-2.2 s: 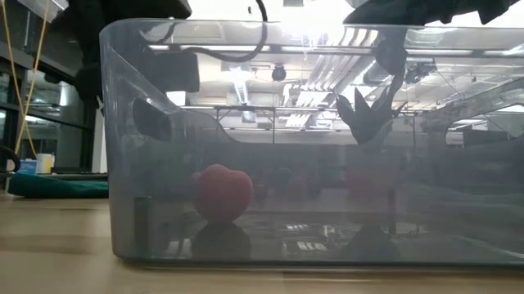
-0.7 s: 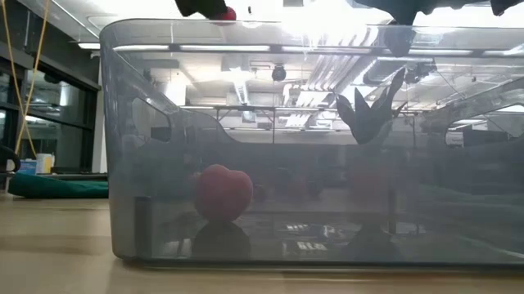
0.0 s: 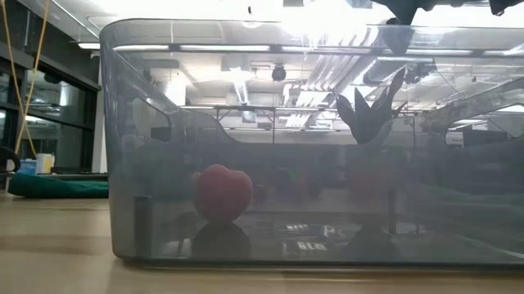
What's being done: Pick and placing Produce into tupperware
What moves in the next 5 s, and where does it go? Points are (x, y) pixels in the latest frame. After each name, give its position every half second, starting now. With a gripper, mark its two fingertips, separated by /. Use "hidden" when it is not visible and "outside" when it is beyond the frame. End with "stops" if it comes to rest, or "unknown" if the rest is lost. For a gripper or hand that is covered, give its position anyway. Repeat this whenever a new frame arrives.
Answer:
red cherry with stem: hidden hidden hidden hidden (314, 29) (317, 75) (317, 116) (316, 143) (327, 182) (335, 202) (334, 202)
robot's left gripper: outside outside outside outside (309, 51)/(311, 32) (306, 104)/(308, 88) (310, 135)/(314, 123) (301, 172)/(306, 163) (311, 169)/(321, 153) (309, 161)/(321, 138) (320, 47)/(332, 16)

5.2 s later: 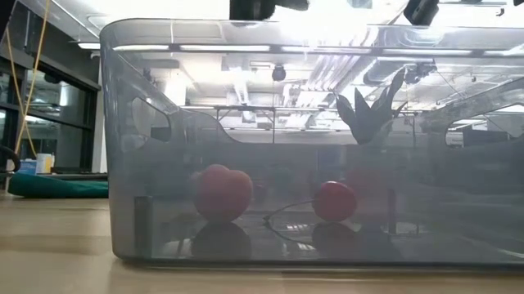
robot's left gripper: (303, 16)/outside (231, 1)/outside outside outside (136, 36)/(138, 24) (137, 51)/(138, 37) (136, 51)/(137, 37) (135, 51)/(136, 37) (135, 51)/(135, 38) stops
robot's right gripper: outside outside outside (291, 59)/(291, 59) (301, 106)/(301, 106) (309, 142)/(312, 144) (308, 161)/(317, 164) (306, 170)/(314, 174) (309, 171)/(322, 176) (312, 172)/(325, 177) (309, 179)/(322, 183)

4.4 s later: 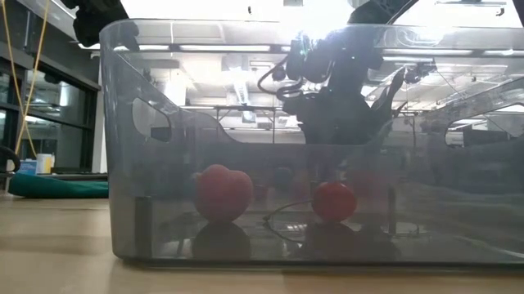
dark blueberry: (315, 185) (315, 185) (315, 185) (315, 185) (315, 185) (313, 179) (298, 154) (286, 116) (279, 65) hidden hidden
robot's left gripper: (135, 51)/(135, 38) (132, 53)/(132, 40) (132, 53)/(131, 40) (132, 53)/(131, 40) (132, 53)/(131, 40) (132, 53)/(131, 40) (132, 53)/(131, 40) (131, 53)/(129, 40) (129, 54)/(126, 42) (125, 58)/(121, 47) (125, 57)/(122, 45)
robot's right gripper: (310, 172)/(323, 176) (311, 179)/(324, 183) (307, 189)/(320, 193) (305, 188)/(318, 192) (307, 189)/(316, 191) (302, 187)/(311, 190) (284, 159)/(292, 162) (278, 126)/(285, 130) (266, 72)/(273, 79) (268, 9)/(273, 18) outside

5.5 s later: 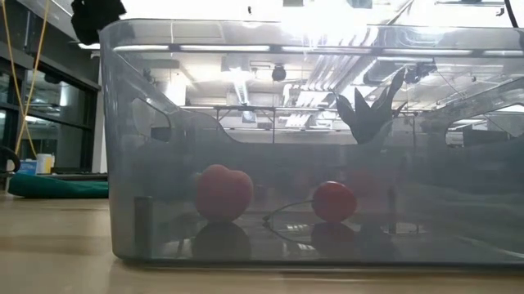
dark blueberry: hidden hidden hidden hidden hidden hidden (286, 0) (285, 0) (292, 2) (300, 2) hidden
robot's left gripper: (129, 38)/(126, 19) (140, 23)/(138, 0) (139, 24)/(139, 0) (138, 26)/(137, 3) (124, 36)/(123, 15) (121, 37)/(119, 16) stops
robot's right gripper: outside outside outside outside outside outside outside outside/(285, 8) outside/(295, 15) outside/(306, 15) outside

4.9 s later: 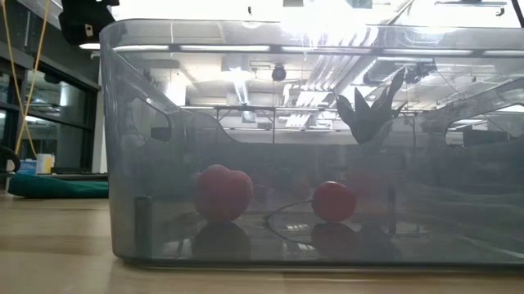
red cherry with stem: (334, 202) (334, 202) (334, 202) (336, 202) (344, 202) (353, 203) (360, 204) (364, 204) stops
dark blueberry: hidden (309, 24) (328, 86) (302, 119) (293, 147) (284, 176) (277, 198) (281, 197) (290, 198) stops
robot's left gripper: (120, 35)/(118, 12) (119, 35)/(118, 12) (120, 35)/(118, 12) (120, 35)/(118, 13) (120, 35)/(117, 13) (120, 35)/(117, 13) (120, 35)/(117, 13) (115, 34)/(111, 10) (112, 37)/(107, 14) (117, 41)/(113, 20) (141, 44)/(143, 28)
robot's right gripper: outside (317, 13)/(310, 33) (339, 85)/(331, 100) (309, 118)/(306, 132) (304, 125)/(300, 140) (299, 119)/(296, 141) (285, 52)/(283, 91) outside outside outside/(297, 9) (283, 54)/(291, 59)

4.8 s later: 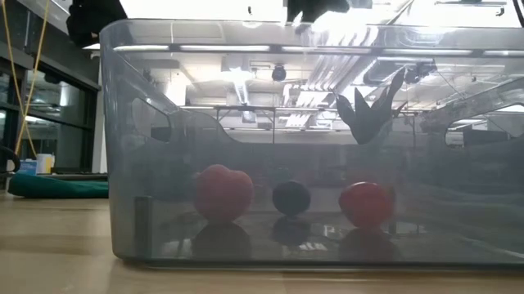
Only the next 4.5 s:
robot's left gripper: (129, 45)/(128, 28) (143, 45)/(147, 30) (145, 47)/(149, 34) stops
robot's right gripper: (288, 28)/(296, 36) (275, 82)/(282, 84) (291, 91)/(290, 95) (299, 97)/(294, 97) (288, 93)/(283, 94) (288, 114)/(284, 115) (290, 139)/(286, 140) (284, 141)/(283, 144) (280, 142)/(278, 148) (281, 147)/(279, 155)

